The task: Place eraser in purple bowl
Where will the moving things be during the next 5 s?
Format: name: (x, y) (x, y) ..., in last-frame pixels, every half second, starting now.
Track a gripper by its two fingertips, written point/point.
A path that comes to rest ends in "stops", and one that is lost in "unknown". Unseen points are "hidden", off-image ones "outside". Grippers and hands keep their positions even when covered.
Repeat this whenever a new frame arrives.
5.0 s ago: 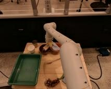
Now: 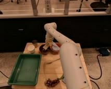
robot's right gripper: (50, 48)/(46, 45) (51, 48)/(46, 45) (50, 47)/(47, 45) (50, 47)/(47, 45) (50, 47)/(47, 45) (50, 47)/(47, 45) (50, 47)/(47, 45) (50, 47)/(47, 45) (51, 47)/(47, 45) (51, 47)/(47, 45) (52, 48)/(44, 43)

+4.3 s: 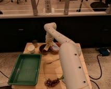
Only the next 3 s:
beige rectangular eraser: (47, 47) (47, 47) (46, 48) (45, 48) stops
robot's right gripper: (51, 47)/(47, 45) (51, 48)/(45, 44) (51, 48)/(43, 43) (51, 47)/(42, 43) stops

